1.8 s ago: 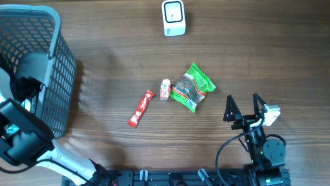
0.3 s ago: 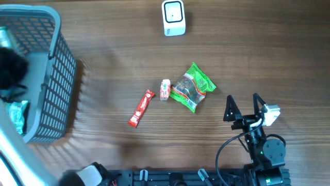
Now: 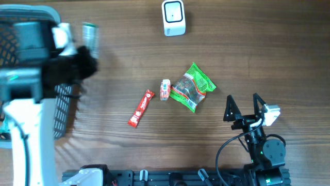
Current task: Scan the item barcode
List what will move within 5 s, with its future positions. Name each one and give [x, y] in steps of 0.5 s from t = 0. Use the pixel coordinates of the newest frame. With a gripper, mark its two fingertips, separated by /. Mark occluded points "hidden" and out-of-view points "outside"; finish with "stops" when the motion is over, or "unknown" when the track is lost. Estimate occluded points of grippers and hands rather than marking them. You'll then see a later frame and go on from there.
slim green and white box: [91, 40] [156, 73] [157, 78] stops
teal wipes packet: [14, 117] [14, 117] [14, 117] [14, 117] [14, 117] [15, 117] [17, 116] [21, 112] [22, 111] [23, 96] [31, 77]
robot's left gripper: [100, 62]/[100, 62] [154, 87]/[154, 87] [149, 87]/[163, 82] [25, 58]/[42, 38] [11, 110]/[23, 89] [18, 116]/[31, 94] [36, 100]/[36, 100] [13, 94]/[25, 70] [9, 112]/[27, 91] [24, 108]/[32, 98] [3, 58]/[10, 50]

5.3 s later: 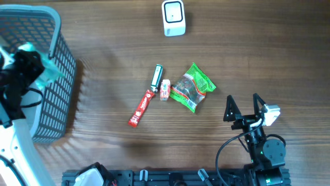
teal wipes packet: [42, 66] [114, 92] [127, 106] [131, 111] [131, 110] [132, 110] [132, 110] [136, 114] [140, 119] [145, 124] [148, 129]
red Nescafe stick: [141, 108] [141, 108] [143, 110] [146, 111] [147, 112] [147, 112] [147, 112] [149, 112] [153, 114] [158, 116] [161, 117]
robot's left gripper: [33, 59]/[38, 54] [111, 84]/[117, 82] [123, 103]/[146, 98] [135, 103]/[135, 103] [140, 96]/[140, 96] [132, 116]/[132, 116] [126, 106]/[126, 106] [124, 112]/[124, 112] [144, 101]/[145, 101] [152, 98]/[152, 98] [149, 113]/[151, 113]
robot's right gripper: [229, 96]/[253, 94] [229, 96]/[253, 94] [229, 96]/[253, 94] [229, 96]/[253, 94] [227, 97]/[250, 94] [218, 99]/[240, 93] [198, 86]/[210, 82] [165, 115]/[172, 112] [170, 119]/[180, 116] [166, 138]/[173, 137] [164, 138]/[172, 140]

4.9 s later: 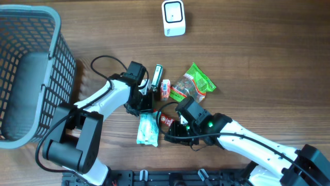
teal wipes packet: [148, 129] [148, 130] [148, 131] [146, 129] [140, 123] [139, 121] [142, 128] stops
red Nescafe stick: [162, 118] [156, 116] [149, 114] [145, 112] [144, 109] [147, 107] stops
robot's left gripper: [151, 111]/[152, 111] [138, 116]/[139, 115] [138, 98]/[142, 97] [137, 102]/[142, 101] [138, 102]/[143, 100] [133, 103]/[139, 102] [128, 115]/[133, 114] [126, 112]/[130, 111] [133, 122]/[137, 121] stops
robot's right gripper: [165, 139]/[172, 140] [160, 147]/[164, 148] [173, 147]/[174, 147] [165, 160]/[165, 160] [160, 143]/[160, 143] [154, 129]/[161, 120] [143, 130]/[161, 127] [145, 132]/[162, 133] [143, 134]/[161, 135] [146, 134]/[159, 139] [150, 126]/[157, 131]

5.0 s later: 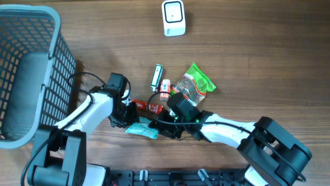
teal wipes packet: [142, 128] [150, 128] [157, 128] hidden hidden hidden hidden [291, 80] [292, 84] stops
robot's left gripper: [134, 123]/[138, 122] [135, 111]/[141, 110] [98, 82]/[122, 73] [97, 82]/[122, 73] [97, 82]/[122, 73] [97, 82]/[122, 73] [97, 82]/[122, 73] [97, 82]/[122, 73] [97, 82]/[122, 73] [97, 73]/[121, 64] [171, 98]/[171, 98]
robot's right gripper: [150, 126]/[157, 131] [152, 130]/[152, 130] [178, 117]/[179, 117] [192, 59]/[193, 58] [178, 11]/[179, 10] [181, 10]/[181, 9] [227, 4]/[228, 3] [296, 57]/[303, 60] [253, 52]/[270, 57] [206, 75]/[219, 73] [213, 92]/[213, 92]

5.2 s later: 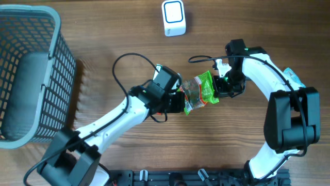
green snack bag: [198, 92] [202, 92] [203, 92] [205, 91] [205, 91] [210, 75] [212, 36] hidden hidden [213, 31] [251, 77]
robot's left gripper: [184, 105]/[184, 105] [184, 101]/[184, 101] [184, 104]/[184, 104] [190, 90]/[190, 90] [193, 98]/[193, 98] [183, 80]/[184, 80] [95, 53]/[117, 40] [94, 56]/[117, 43] stops
robot's right gripper: [215, 96]/[215, 96] [215, 88]/[228, 89] [207, 87]/[219, 87] [204, 90]/[215, 90] [204, 88]/[213, 88] [210, 78]/[210, 77] [228, 23]/[228, 23] [181, 6]/[181, 6] outside [204, 11]/[205, 11] [262, 68]/[267, 68]

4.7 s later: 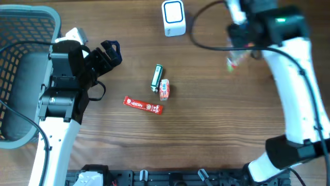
green snack bag: [239, 52] [259, 94] stops
small pink and white packet: [164, 90] [164, 90] [164, 90] [165, 90] [165, 90] [201, 79] [206, 83] [204, 83] [203, 82] [203, 82] hidden
robot's right gripper: [244, 35]/[244, 35] [258, 75]/[278, 78] [184, 74]/[203, 72] [159, 84]/[176, 79] [162, 92]/[170, 90] [203, 75]/[210, 74] [201, 84]/[213, 81] [191, 81]/[203, 77] [201, 81]/[205, 80] [214, 85]/[214, 85] [195, 86]/[195, 86]

